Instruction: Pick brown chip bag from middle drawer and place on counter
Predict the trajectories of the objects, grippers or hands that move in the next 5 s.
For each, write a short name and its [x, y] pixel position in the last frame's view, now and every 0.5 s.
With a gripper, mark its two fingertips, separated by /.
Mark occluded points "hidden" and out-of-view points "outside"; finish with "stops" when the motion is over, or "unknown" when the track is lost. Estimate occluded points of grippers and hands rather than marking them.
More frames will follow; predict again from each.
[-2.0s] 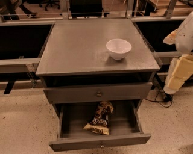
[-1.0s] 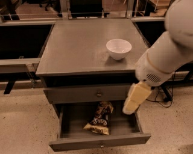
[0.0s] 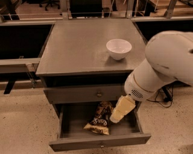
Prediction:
robot gripper: [113, 121]/[127, 80] [112, 129]/[128, 97] [114, 133]/[128, 103] [113, 130]/[127, 102] [102, 120]/[119, 98] [103, 119]/[120, 98] [106, 122]/[122, 101] [111, 123]/[126, 106] [109, 121]/[125, 105] [105, 120]/[122, 107] [103, 115]/[121, 107]

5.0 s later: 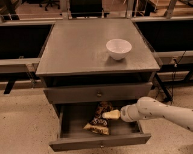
robot gripper: [103, 115]/[121, 107] [100, 116]/[117, 108] [96, 117]/[113, 109] [94, 114]/[111, 108] [91, 112]/[108, 107] [91, 113]/[107, 109] [92, 114]/[106, 110] [98, 114]/[104, 112] [100, 114]/[103, 112] [100, 115]/[103, 113] [100, 116]/[103, 114]

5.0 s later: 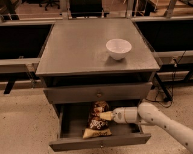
brown chip bag: [98, 120] [109, 125] [111, 120] [108, 111] [95, 92] [86, 68] [87, 36] [69, 31] [55, 48] [49, 60] [59, 62]
robot gripper: [100, 116]/[103, 114] [109, 120]/[111, 118] [110, 117]/[114, 113] [105, 105]/[110, 101] [92, 83]/[96, 78] [82, 54]/[86, 50] [78, 14]/[82, 10] [58, 9]/[63, 7] [48, 30]/[52, 27] [47, 47]/[50, 44] [64, 58]/[66, 55]

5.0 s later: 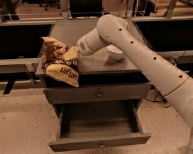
brown chip bag: [59, 62] [57, 65] [56, 67] [57, 66] [57, 68] [62, 114] [64, 129] stops
robot gripper: [64, 58]/[66, 55] [59, 60]/[70, 49] [57, 60]/[70, 45] [60, 55]/[69, 39] [62, 51]/[68, 36] [59, 52]/[66, 37] [58, 52]/[65, 37] [55, 64]/[63, 45] [51, 76]/[62, 52] [50, 109]/[64, 74] [61, 121]/[70, 85]

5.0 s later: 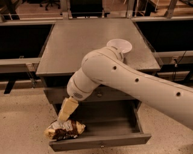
brown chip bag: [64, 129] [64, 129] [64, 129] [64, 129] [64, 129] [64, 129] [64, 129] [63, 131] [58, 132] [62, 124] [66, 110]
robot gripper: [61, 121]/[70, 85] [76, 136]/[74, 97] [81, 140]/[74, 103] [78, 141]/[71, 105] [69, 146]/[62, 112] [62, 142]/[59, 113] [57, 141]/[58, 119] [55, 139]/[55, 128] [56, 132]/[56, 128] [62, 122]/[63, 118] [67, 106]/[67, 101]

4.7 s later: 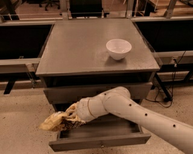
brown chip bag: [63, 122] [68, 105] [72, 88] [78, 72] [81, 59] [80, 49] [81, 48] [83, 48] [84, 50] stops
robot gripper: [65, 118]/[65, 115] [68, 99]/[68, 95] [72, 80]/[71, 75] [78, 62]/[76, 56] [80, 45]/[79, 40] [79, 32]/[78, 27] [80, 31]/[79, 27] [83, 33]/[81, 29] [82, 35]/[83, 28] [81, 37]/[85, 25] [80, 39]/[88, 17]

